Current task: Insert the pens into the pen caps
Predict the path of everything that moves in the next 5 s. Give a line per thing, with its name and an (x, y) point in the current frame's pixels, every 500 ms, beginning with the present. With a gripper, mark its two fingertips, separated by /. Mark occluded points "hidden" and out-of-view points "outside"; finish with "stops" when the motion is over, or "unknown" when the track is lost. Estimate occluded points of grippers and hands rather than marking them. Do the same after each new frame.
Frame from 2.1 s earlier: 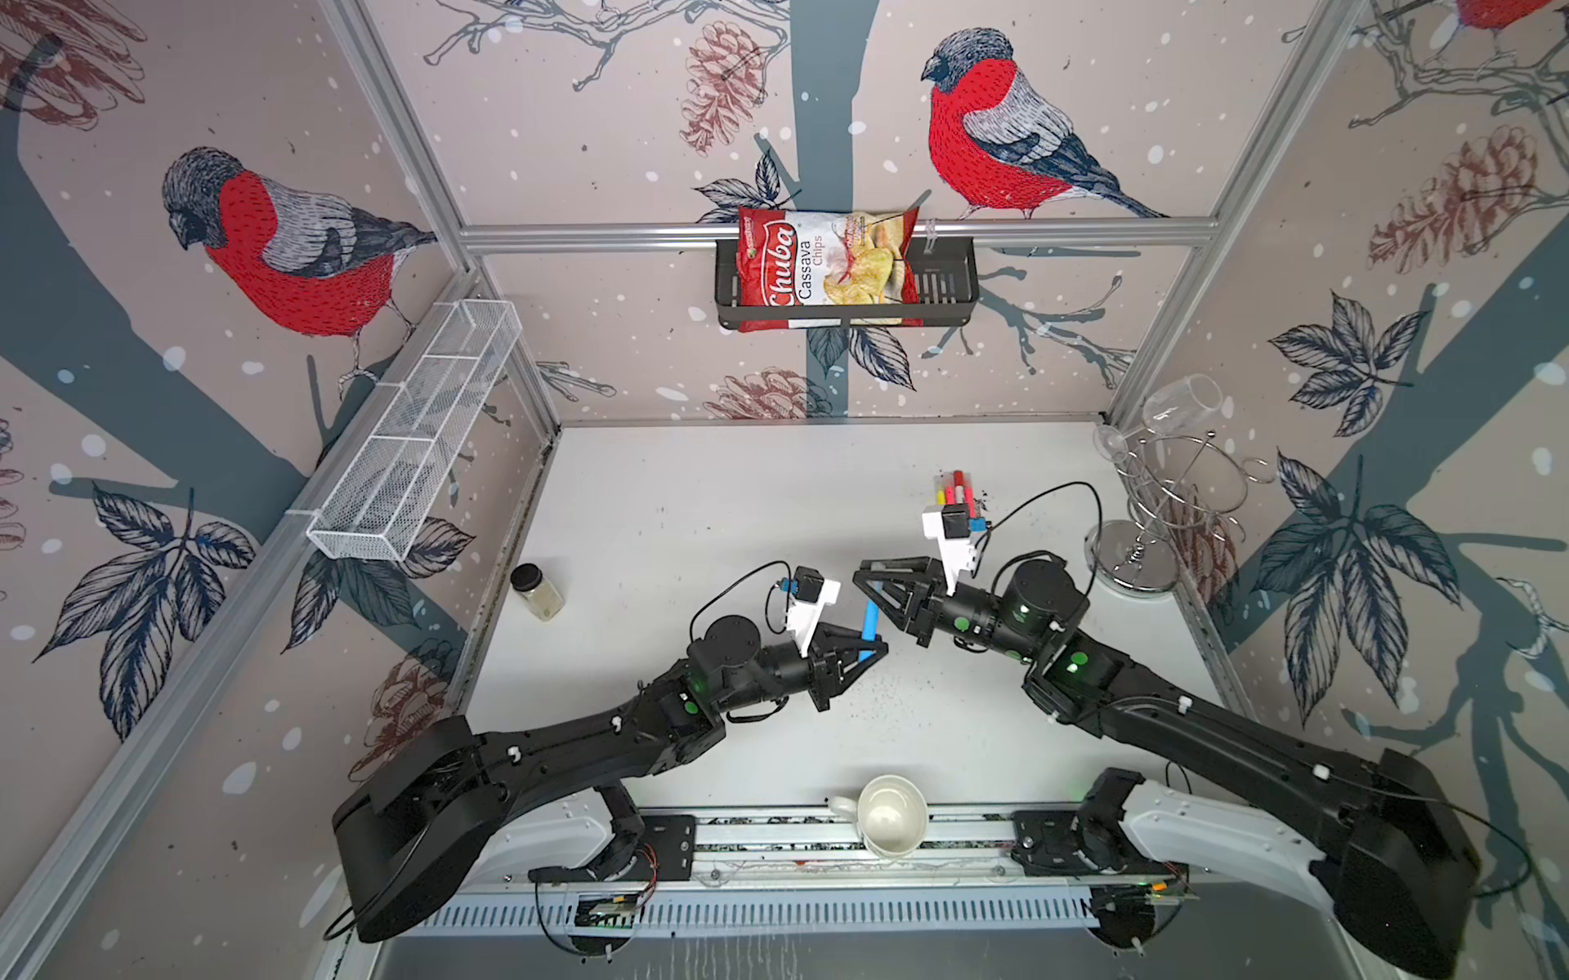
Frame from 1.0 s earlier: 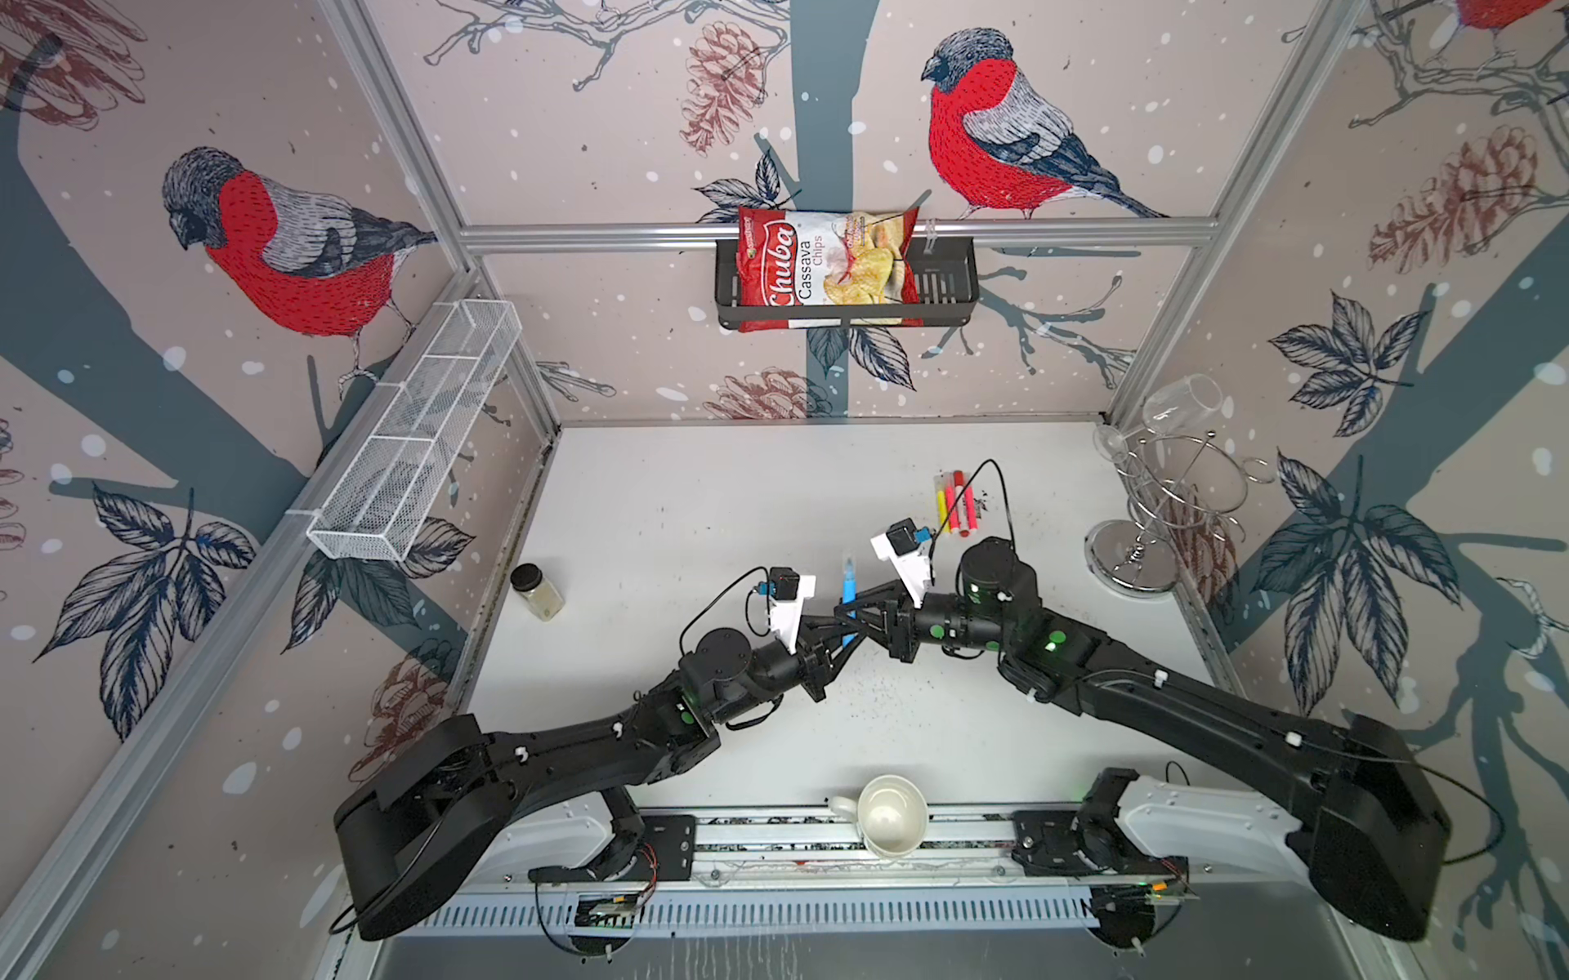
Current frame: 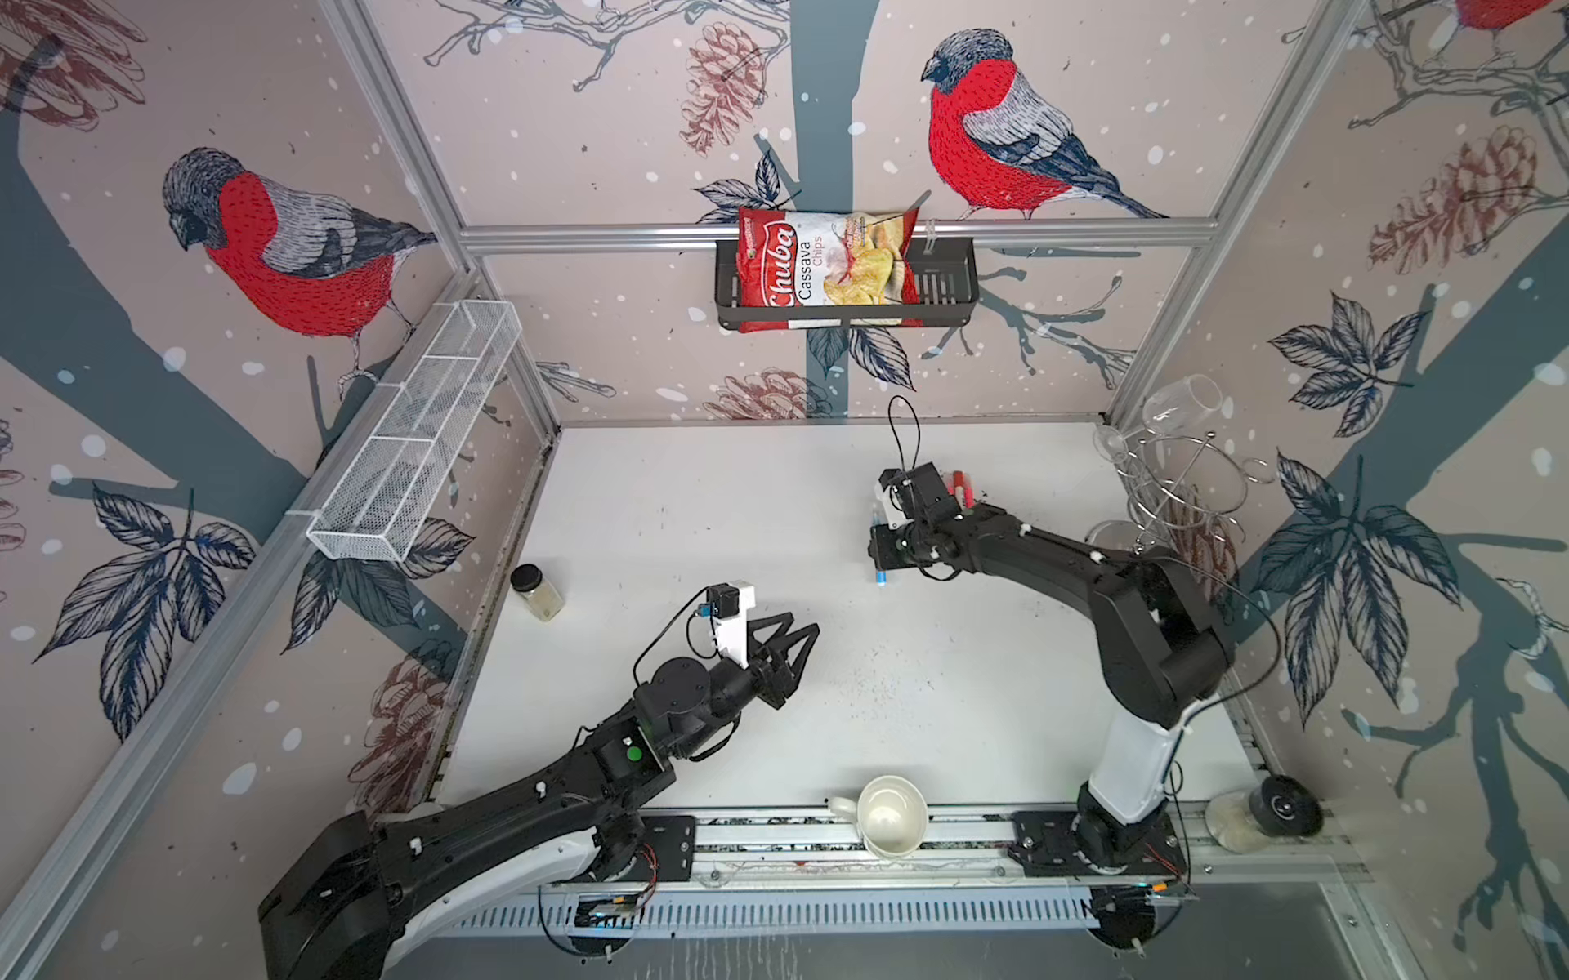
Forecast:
blue pen: (878, 544) (887, 519) (908, 513) (924, 510) (927, 510) stops
robot's left gripper: (793, 616)/(816, 627) (763, 612)/(789, 622) (758, 614)/(784, 623) (757, 614)/(783, 624) (755, 614)/(781, 624) (752, 616)/(778, 625) (753, 617)/(779, 626) (750, 608)/(776, 617) (696, 578)/(753, 584) (650, 582)/(719, 576) (611, 605)/(677, 590)
robot's right gripper: (871, 550)/(878, 549) (882, 522)/(889, 522) (902, 517)/(909, 516) (922, 515)/(936, 514) (900, 513)/(918, 511) (897, 518)/(915, 517) (912, 512)/(930, 512) (909, 495)/(930, 494) (941, 487)/(975, 485) (1002, 549)/(1068, 554) (1065, 577)/(1131, 607)

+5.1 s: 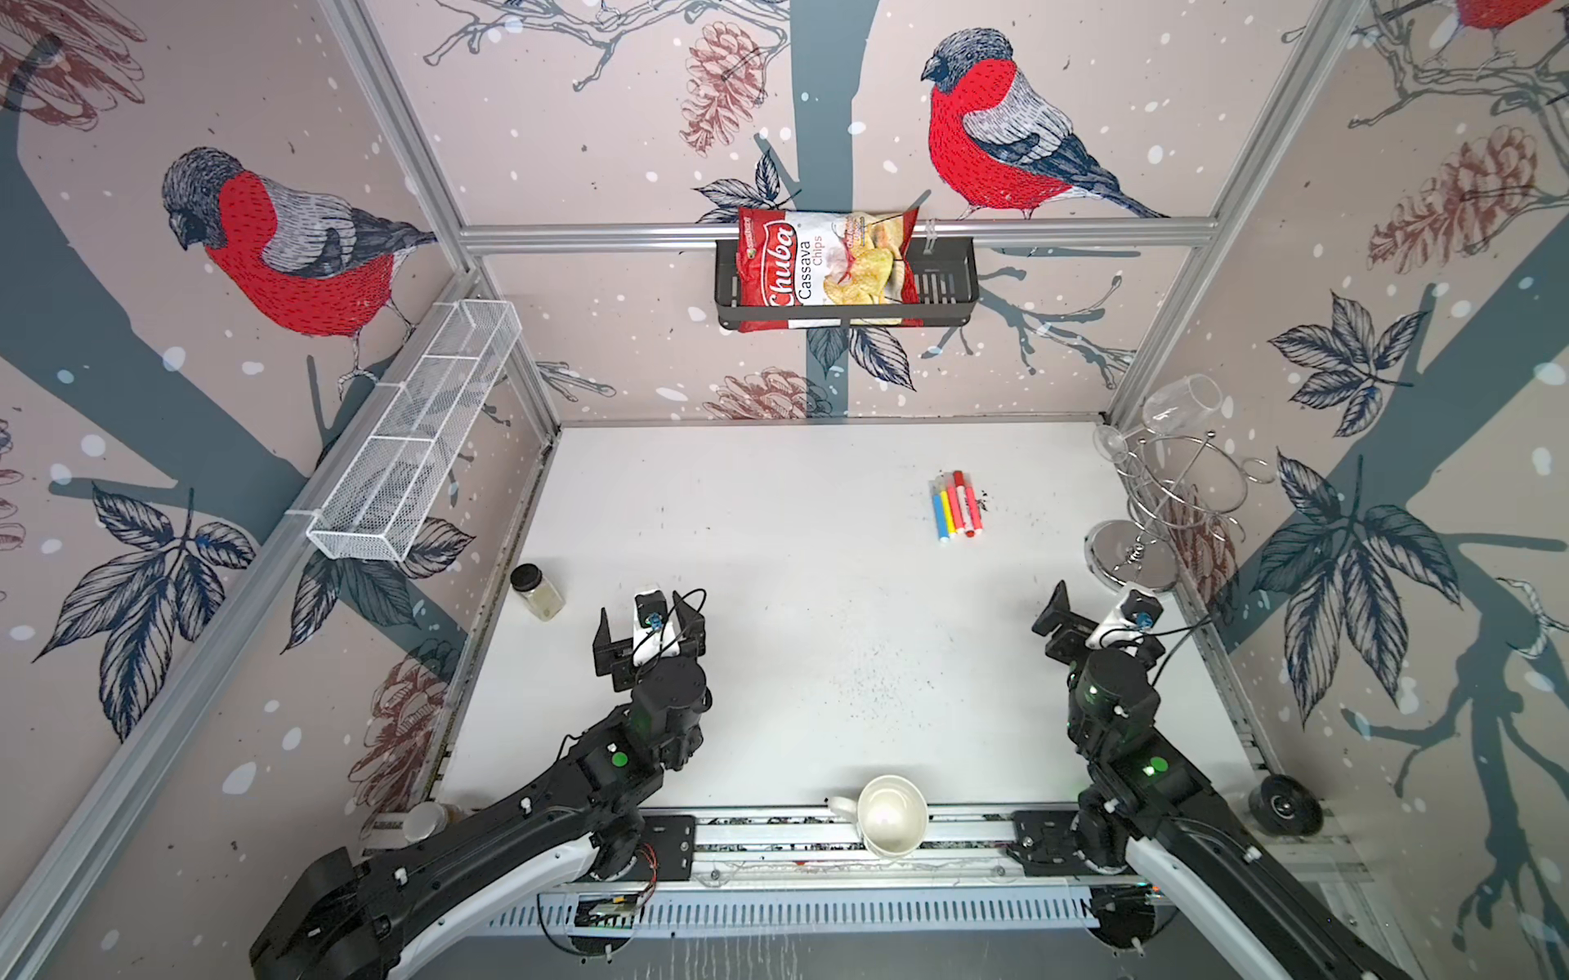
robot's left gripper: (606, 611)/(672, 595) (588, 630)/(650, 610) (583, 620)/(643, 600) (572, 617)/(630, 592) (574, 606)/(630, 581) (582, 597)/(640, 577) (590, 591)/(653, 578) (599, 572)/(661, 564) (603, 548)/(662, 542) stops
robot's right gripper: (1062, 585)/(1130, 613) (1059, 597)/(1127, 622) (1069, 585)/(1135, 613) (1068, 565)/(1132, 593) (1069, 552)/(1133, 578) (1055, 560)/(1120, 580) (1046, 565)/(1112, 580) (1051, 528)/(1114, 541) (1046, 539)/(1106, 555) stops

